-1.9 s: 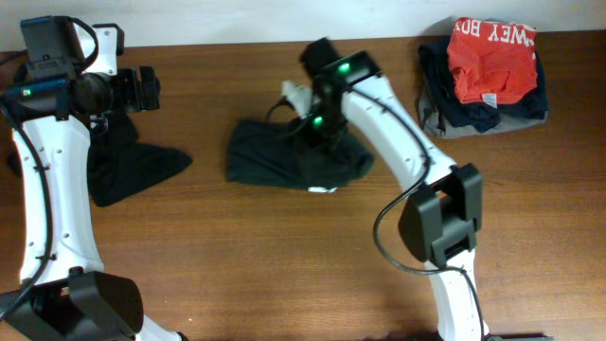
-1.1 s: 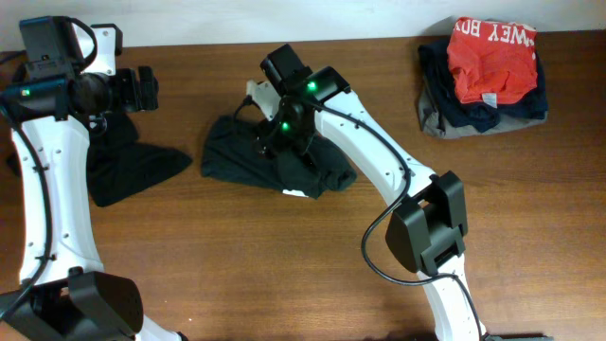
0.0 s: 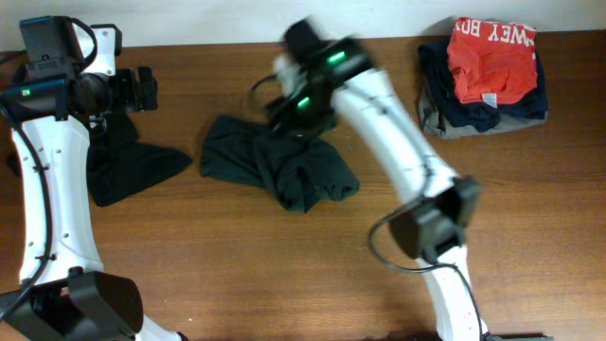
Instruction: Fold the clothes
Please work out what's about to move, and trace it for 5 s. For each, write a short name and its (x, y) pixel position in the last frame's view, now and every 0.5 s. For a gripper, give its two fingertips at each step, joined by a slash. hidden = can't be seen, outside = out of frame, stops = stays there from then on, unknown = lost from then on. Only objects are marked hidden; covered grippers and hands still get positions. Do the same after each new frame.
dark T-shirt with white lettering: (277, 161) (278, 162) (278, 162) (277, 161) (266, 153) (256, 146) (251, 144) (246, 142) stops
robot's right gripper: (274, 133)/(307, 127) (354, 137)/(385, 146) (333, 175)/(360, 181) (341, 177)/(342, 177) (291, 117)/(292, 117) (211, 121)/(222, 117) (241, 125)/(269, 122) (272, 153)/(290, 148) (256, 157)/(273, 148) (260, 162)/(270, 157) (252, 162)/(256, 160)

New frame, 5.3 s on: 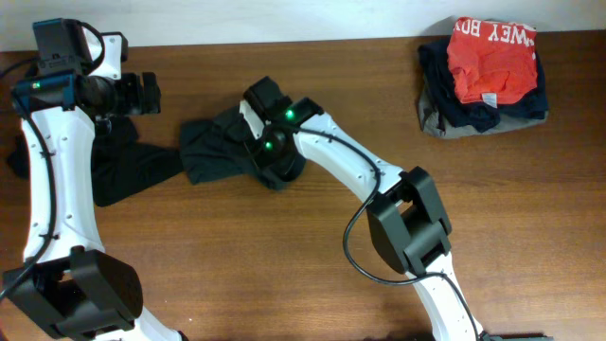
dark T-shirt with white lettering: (246, 144) (251, 141) (262, 139) (303, 132) (333, 126) (294, 140) stops
robot's left gripper: (106, 99)/(156, 95) (139, 146)/(182, 140) (153, 143)/(195, 139) (170, 137)/(211, 135) (171, 133)/(212, 133) (179, 136)/(219, 136) (178, 133)/(218, 133) (177, 125)/(218, 125) (191, 113)/(226, 115) (223, 114)/(253, 121) (221, 112)/(241, 117)
robot's right gripper: (258, 157)/(258, 157) (286, 131)/(286, 131) (333, 121)/(333, 121) (374, 104)/(374, 104) (335, 96)/(335, 96) (254, 140)/(265, 134) (264, 111)/(295, 97) (312, 149)/(341, 141) (292, 159)/(316, 156) stops

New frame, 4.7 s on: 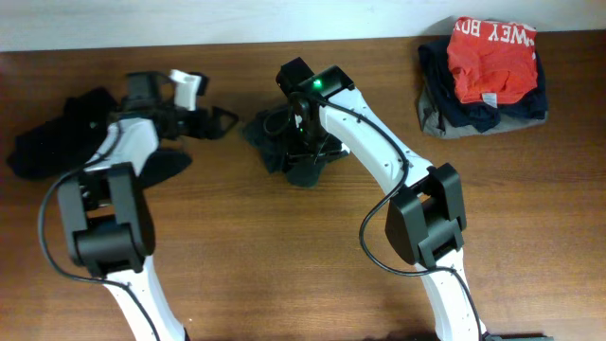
dark T-shirt with white lettering: (295, 141) (295, 141) (295, 140) (294, 139) (294, 138) (294, 137) (295, 138) (305, 137) (318, 133) stops
robot's left gripper: (208, 112)/(234, 116) (242, 114)/(260, 121) (260, 117)/(260, 117) (247, 90)/(247, 90) (213, 76)/(246, 80) (220, 123)/(246, 124) (160, 95)/(189, 92) (161, 94)/(190, 90) (162, 96)/(191, 92) stops
robot's right gripper: (294, 161)/(317, 158) (295, 160)/(316, 157) (307, 161)/(307, 161) (309, 167)/(309, 167) (293, 171)/(314, 166) (322, 131)/(349, 127) (318, 152)/(318, 152) (329, 153)/(330, 152) (357, 120)/(374, 113) (334, 119)/(362, 122) (287, 133)/(312, 148)

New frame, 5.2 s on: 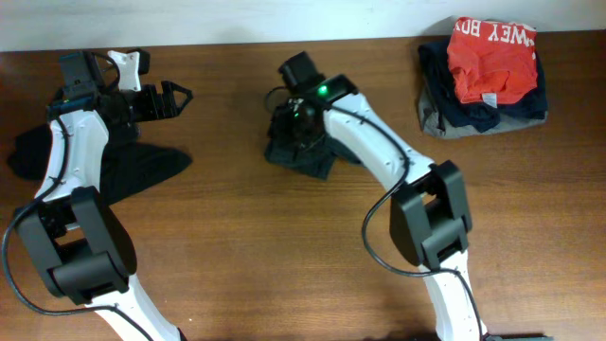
dark T-shirt with white lettering: (314, 138) (318, 133) (318, 133) (316, 133) (318, 133) (320, 134) (327, 127) (354, 92) (402, 55) (465, 17) (487, 6)
robot's left gripper: (159, 99)/(190, 94) (156, 101)/(188, 95) (155, 102)/(188, 96) (153, 103)/(186, 97) (152, 104)/(186, 98) (151, 104)/(185, 98) (147, 105)/(182, 99) (146, 106)/(181, 100) (145, 106)/(181, 100) (145, 106)/(181, 100) (156, 96)/(192, 92)
robot's right gripper: (272, 136)/(300, 147) (276, 148)/(293, 149) (289, 151)/(289, 151) (263, 126)/(263, 126) (247, 150)/(269, 146) (275, 160)/(304, 131) (297, 159)/(306, 146) (340, 122)/(341, 121) (428, 29)/(430, 27) (499, 14)/(500, 11) outside

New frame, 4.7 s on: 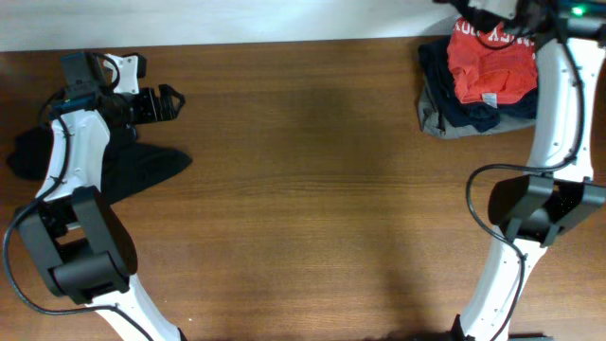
dark T-shirt with white lettering: (490, 2) (485, 9) (485, 34) (484, 45) stops
robot's left gripper: (147, 105)/(183, 99) (157, 94)/(194, 91) stops
robot's right gripper: outside (512, 12)/(513, 9) (505, 63)/(511, 43) (509, 71)/(526, 24) (420, 49)/outside (283, 109)/(275, 49) (236, 133)/(235, 75) (272, 60)/(317, 7) (411, 110)/(467, 79) (417, 202)/(466, 185) (412, 217)/(460, 200)

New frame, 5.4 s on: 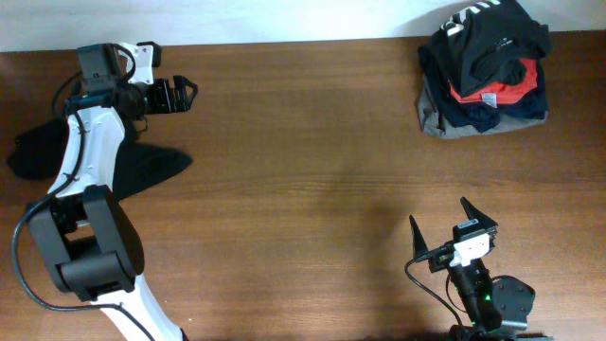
robot's left gripper: (157, 91)/(194, 88) (157, 91)/(194, 88) (133, 66)/(181, 69) (133, 137)/(188, 143) (154, 202)/(206, 206) (162, 219)/(212, 223) (154, 213)/(206, 217) stops

